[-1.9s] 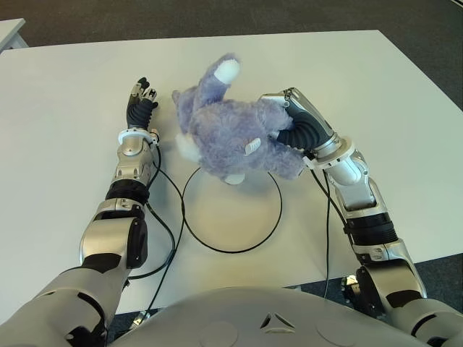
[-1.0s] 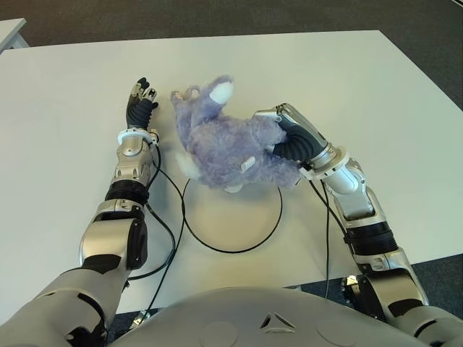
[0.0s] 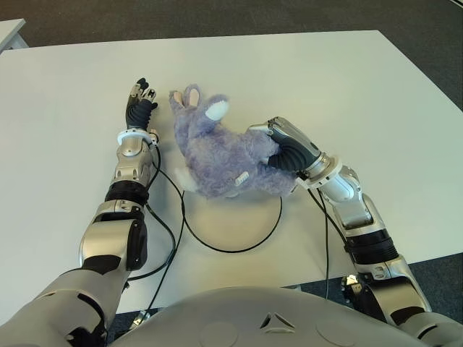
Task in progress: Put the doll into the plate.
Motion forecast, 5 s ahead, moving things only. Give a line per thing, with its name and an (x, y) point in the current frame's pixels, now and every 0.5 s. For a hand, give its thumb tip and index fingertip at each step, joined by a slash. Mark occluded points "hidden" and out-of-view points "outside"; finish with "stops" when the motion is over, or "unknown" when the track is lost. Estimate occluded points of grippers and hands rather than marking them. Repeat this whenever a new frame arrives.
purple plush rabbit: (225, 153) (224, 155) (224, 159) (223, 162) (222, 165) (222, 168) (222, 171) (220, 174) stops
white plate with black rim: (232, 205) (232, 205) (232, 206) (231, 207) (230, 208) (227, 213) (224, 218) stops
right robot hand: (250, 160)/(242, 137) (250, 165)/(241, 143) (250, 171)/(242, 149) (250, 177)/(243, 155) (250, 184)/(244, 161) (251, 190)/(247, 169) (251, 197)/(252, 177) (250, 200)/(251, 180) (249, 201)/(250, 179) (247, 203)/(245, 176) (244, 205)/(238, 169)

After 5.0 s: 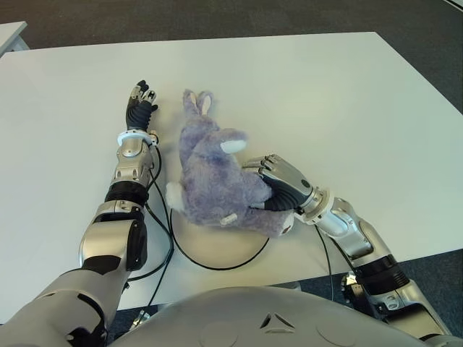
purple plush rabbit: (219, 176) (220, 181) (218, 182) (217, 181) (216, 180) (215, 180) (212, 179) stops
right robot hand: (244, 205)/(238, 169) (246, 210)/(232, 174) (244, 213)/(230, 176) (243, 213)/(229, 175) (241, 214)/(228, 174) (239, 212)/(228, 169) (238, 208)/(228, 159) (242, 205)/(226, 149) (245, 204)/(225, 144) (247, 201)/(226, 140) (249, 192)/(231, 131)

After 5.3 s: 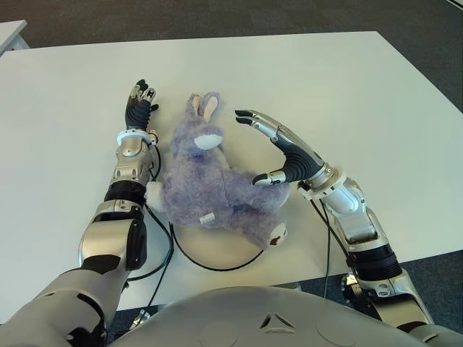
left robot hand: (152, 89)/(142, 80) (152, 89)/(142, 80) (152, 88)/(142, 80) (153, 87)/(142, 80) (154, 85)/(142, 80) (155, 82)/(142, 78) stops
right robot hand: (252, 181)/(236, 119) (256, 176)/(242, 108) (257, 164)/(247, 91) (258, 153)/(252, 74) (256, 133)/(252, 56) (255, 111)/(258, 42) (254, 92)/(259, 36) (254, 75)/(259, 30) (254, 63)/(259, 27) (255, 56)/(263, 26) (259, 50)/(269, 27)

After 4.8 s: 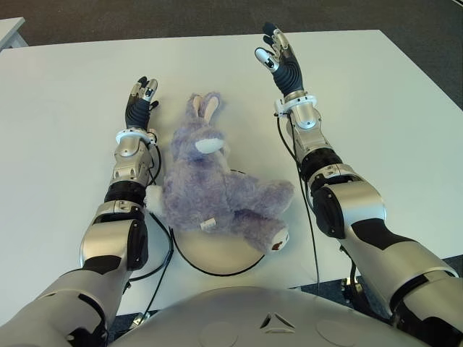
right robot hand: (256, 51)/(265, 24) (263, 50)/(274, 31) (269, 52)/(282, 36) (271, 55)/(283, 42) (272, 61)/(283, 51) (272, 67)/(283, 59) (272, 72)/(283, 65) (271, 77)/(283, 71) (273, 80)/(285, 74) stops

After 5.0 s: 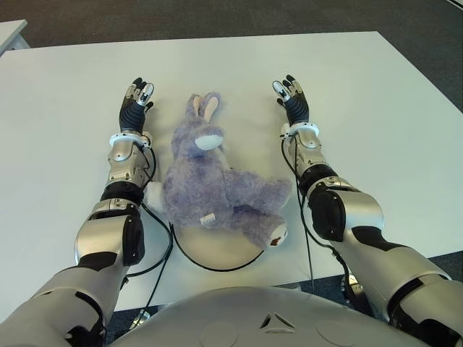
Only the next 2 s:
right robot hand: (274, 82)/(288, 76) (272, 85)/(288, 76) (270, 88)/(287, 76) stops

